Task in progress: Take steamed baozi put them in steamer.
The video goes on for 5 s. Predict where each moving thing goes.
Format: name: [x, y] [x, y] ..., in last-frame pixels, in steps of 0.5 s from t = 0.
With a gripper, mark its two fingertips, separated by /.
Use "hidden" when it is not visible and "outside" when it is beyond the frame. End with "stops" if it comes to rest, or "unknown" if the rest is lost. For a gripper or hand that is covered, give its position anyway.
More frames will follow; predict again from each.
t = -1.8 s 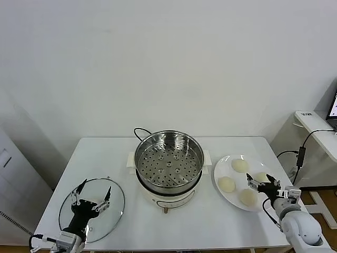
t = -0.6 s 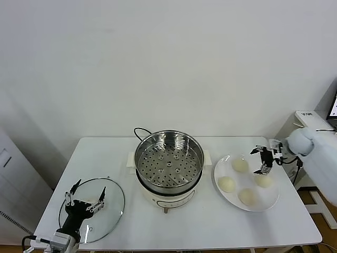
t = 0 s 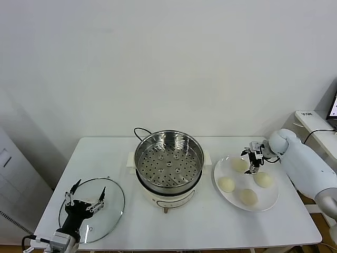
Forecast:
white baozi: [240, 165] [241, 166] [217, 152] [192, 139] [180, 138] [175, 144] [170, 151] stops
robot's left gripper: [81, 183]/[104, 190] [80, 183]/[103, 190] [77, 184]/[101, 190] [74, 184]/[98, 190] [69, 184]/[94, 189] [69, 185]/[94, 190] [71, 184]/[96, 189] [73, 182]/[98, 187] [72, 184]/[97, 189] [71, 186]/[96, 192] [70, 186]/[95, 192]
robot's right gripper: [242, 156]/[244, 172] [242, 161]/[243, 170] [231, 143]/[233, 151] [190, 125]/[196, 131] [168, 146]/[177, 150] [163, 151]/[176, 154] [159, 137]/[177, 145] [194, 124]/[204, 141] [224, 152]/[230, 170] [226, 170]/[231, 188] [225, 179]/[228, 192]

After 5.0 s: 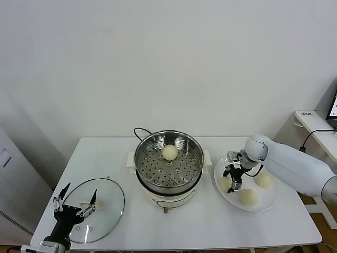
white baozi: [226, 184] [227, 172] [210, 132] [187, 145] [163, 158] [150, 166] stops
white baozi: [248, 197] [248, 197] [248, 197] [248, 197] [248, 197] [248, 197] [248, 197] [248, 197] [248, 197] [248, 194] [234, 173]
robot's right gripper: [225, 179]/[228, 192] [226, 166]/[227, 171] [205, 133]/[206, 139] [166, 153]/[167, 161] [152, 161]/[153, 174] [154, 149]/[156, 168] [207, 134]/[212, 152] [241, 165]/[248, 183] [248, 186]/[255, 204] [246, 192]/[250, 201] [238, 166]/[241, 172]

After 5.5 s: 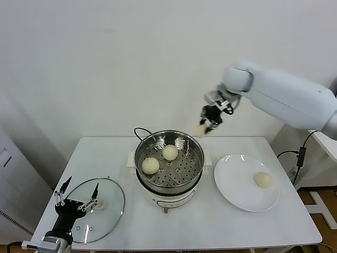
white baozi: [202, 130] [174, 157] [173, 178] stops
white baozi: [263, 180] [263, 180] [263, 180] [263, 180] [263, 180] [263, 180] [263, 179] [263, 178] [248, 172] [210, 158] [180, 148]
robot's right gripper: [197, 130]/[201, 135] [172, 160]/[179, 162] [168, 179]/[181, 179] [161, 171]/[183, 173] [198, 130]/[212, 146] [248, 149]/[256, 165] [260, 167]/[267, 184] [261, 173]/[266, 187] [254, 161]/[257, 169] [200, 127]/[202, 136] [180, 152]/[181, 160]

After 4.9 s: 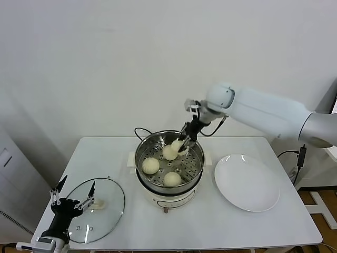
white baozi: [180, 147] [183, 153] [187, 160] stops
robot's left gripper: [68, 179]/[94, 184] [69, 179]/[95, 184] [69, 179]/[95, 184] [71, 177]/[97, 182] [74, 176]/[100, 182] [72, 179]/[97, 185] [68, 184]/[91, 194] [78, 200]/[89, 213] [83, 198]/[89, 211] [84, 188]/[88, 200] [87, 190]/[90, 197]
robot's right gripper: [180, 147]/[181, 155] [187, 158]/[188, 167] [189, 150]/[191, 166] [184, 124]/[180, 141] [220, 98]/[205, 105] [251, 148]/[234, 147] [276, 192]/[256, 188] [285, 208]/[263, 202] [289, 213]/[266, 207] stops

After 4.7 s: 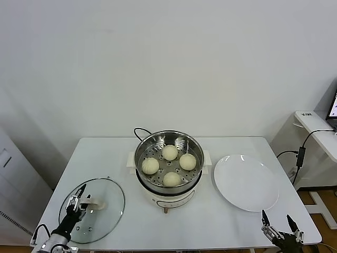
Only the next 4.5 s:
glass lid with white handle: [92, 210] [89, 211] [80, 195] [101, 171] [135, 162] [161, 161] [164, 159] [167, 157] stops
robot's left gripper: [85, 187]/[89, 198] [86, 192]/[88, 196] [72, 176]/[73, 177] [86, 148]/[87, 149] [132, 139]/[133, 141] [162, 139]/[163, 141] [165, 139]/[165, 141] [163, 140]/[163, 142] [156, 141]/[161, 152] [117, 147]/[133, 161]
robot's right gripper: [290, 215]/[267, 208] [287, 214]/[264, 208] [279, 207]/[257, 203] [279, 200]/[257, 198] [291, 203]/[267, 201] [299, 206]/[275, 203] [299, 206]/[275, 203] [297, 205]/[273, 202] [291, 199]/[268, 197] [274, 178]/[253, 177]

